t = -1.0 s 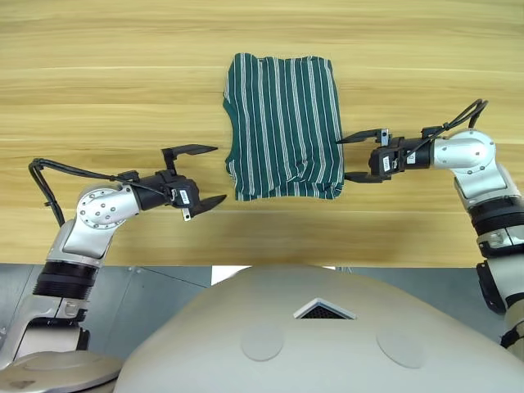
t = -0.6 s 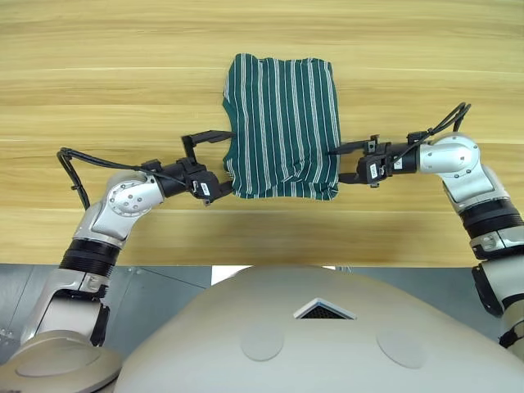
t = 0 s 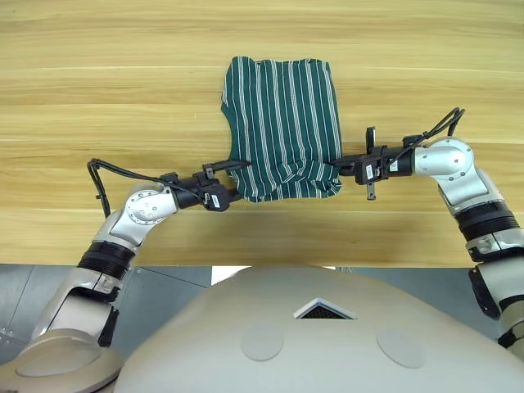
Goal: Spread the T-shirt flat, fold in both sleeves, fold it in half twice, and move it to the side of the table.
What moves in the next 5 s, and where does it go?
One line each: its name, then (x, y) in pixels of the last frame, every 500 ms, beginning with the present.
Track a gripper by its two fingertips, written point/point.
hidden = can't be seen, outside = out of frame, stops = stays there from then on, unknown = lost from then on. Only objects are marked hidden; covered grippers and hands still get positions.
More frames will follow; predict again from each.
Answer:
green striped T-shirt: (282, 130) (285, 130) (289, 131) (292, 131) (292, 129) (292, 128) (292, 128) (291, 119) (296, 109) (305, 101) (502, 113)
left gripper: (251, 164)/(251, 185) (247, 145)/(247, 160) (243, 126)/(243, 135) (240, 106)/(240, 111) (249, 102)/(248, 110) outside (159, 53)/(211, 68) (189, 72)/(239, 90) (206, 83)/(251, 102) (211, 93)/(251, 111) (151, 77)/(199, 83)
right gripper: (329, 163)/(329, 170) (336, 151)/(336, 158) (343, 139)/(343, 146) (350, 128)/(350, 133) (344, 121)/(344, 133) (371, 47)/(347, 87) (303, 137)/(296, 174) (297, 107)/(285, 137) (308, 83)/(294, 110) (323, 75)/(309, 101) (505, 115)/(511, 116)

